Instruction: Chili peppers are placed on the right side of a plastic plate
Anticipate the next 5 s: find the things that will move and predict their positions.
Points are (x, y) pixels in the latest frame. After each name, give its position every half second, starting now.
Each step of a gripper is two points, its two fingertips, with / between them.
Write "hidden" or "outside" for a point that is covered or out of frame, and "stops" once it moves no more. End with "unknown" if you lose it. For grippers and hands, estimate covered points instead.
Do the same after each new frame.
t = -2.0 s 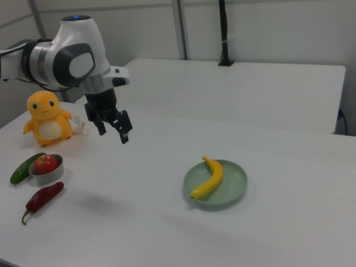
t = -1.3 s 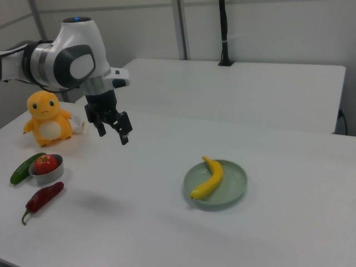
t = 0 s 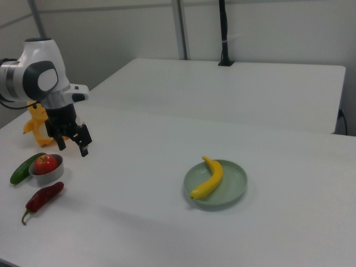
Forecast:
red chili pepper: (43, 198) (43, 198) (43, 198) (43, 198) (43, 198) (45, 197) (50, 195) (54, 194) (78, 185) (115, 172) (151, 158)
gripper: (84, 155)/(64, 150) (85, 157)/(65, 151) (72, 170)/(51, 166) (56, 185)/(35, 181) (50, 190)/(30, 186) (47, 197)/(27, 192) (44, 201)/(36, 199) (51, 199)/(43, 197) (85, 186)/(78, 183) (125, 171)/(118, 168) (156, 162)/(149, 159)

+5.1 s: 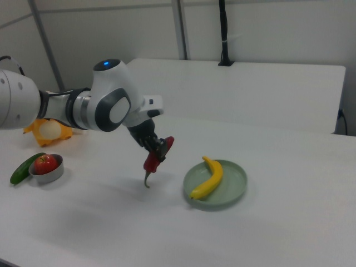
red chili pepper: (157, 156) (184, 155) (211, 162) (242, 184) (252, 187) (260, 191) (266, 196) (273, 201) stops
gripper: (162, 160)/(155, 157) (188, 157)/(179, 155) (220, 160)/(209, 160) (249, 186)/(239, 185) (263, 189)/(252, 187) (262, 186)/(251, 185) (268, 184)/(242, 180) (265, 179)/(239, 176) (229, 167)/(203, 160) (171, 147)/(150, 138) (129, 138)/(108, 131)

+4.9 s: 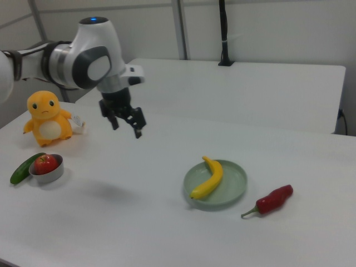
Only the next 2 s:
gripper: (136, 137)/(115, 130) (116, 137)/(94, 132) (111, 136)/(89, 132) (111, 129)/(88, 125) (112, 131)/(89, 127)

